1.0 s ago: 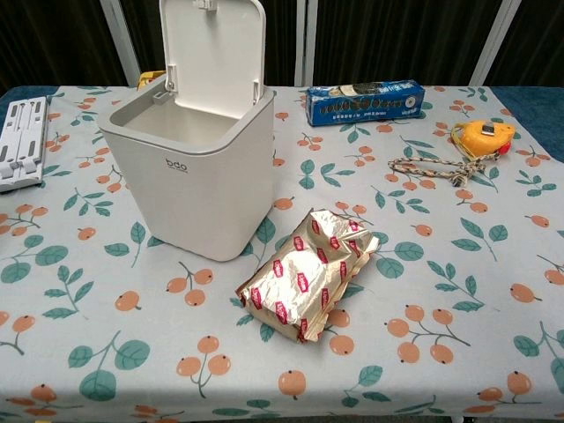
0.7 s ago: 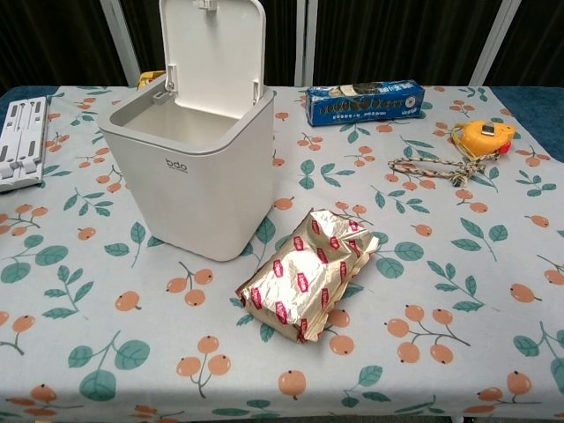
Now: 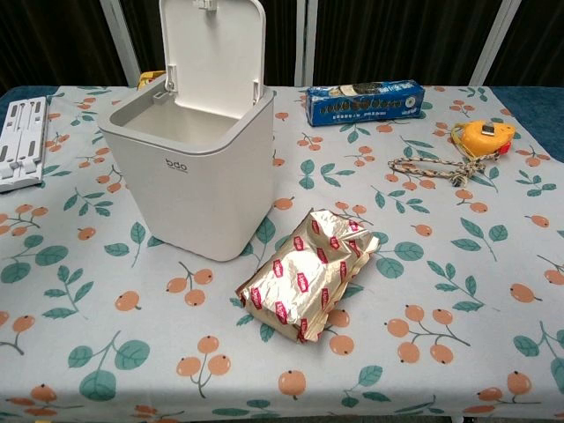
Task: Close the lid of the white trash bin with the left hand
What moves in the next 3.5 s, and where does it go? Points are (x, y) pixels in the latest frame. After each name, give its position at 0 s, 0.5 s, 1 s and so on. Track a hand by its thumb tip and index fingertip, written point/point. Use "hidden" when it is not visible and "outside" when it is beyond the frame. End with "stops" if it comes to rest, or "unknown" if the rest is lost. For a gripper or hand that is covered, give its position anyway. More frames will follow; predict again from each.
white trash bin lid: (213, 54) (213, 54) (213, 54) (197, 62) (186, 81) (184, 101) (186, 110) (186, 110)
left robot hand: outside (141, 39)/(199, 0) (167, 70)/(220, 4) (134, 105)/(204, 31) (109, 145)/(186, 70) (97, 176)/(173, 101) (99, 197)/(171, 117) (95, 182)/(163, 99)

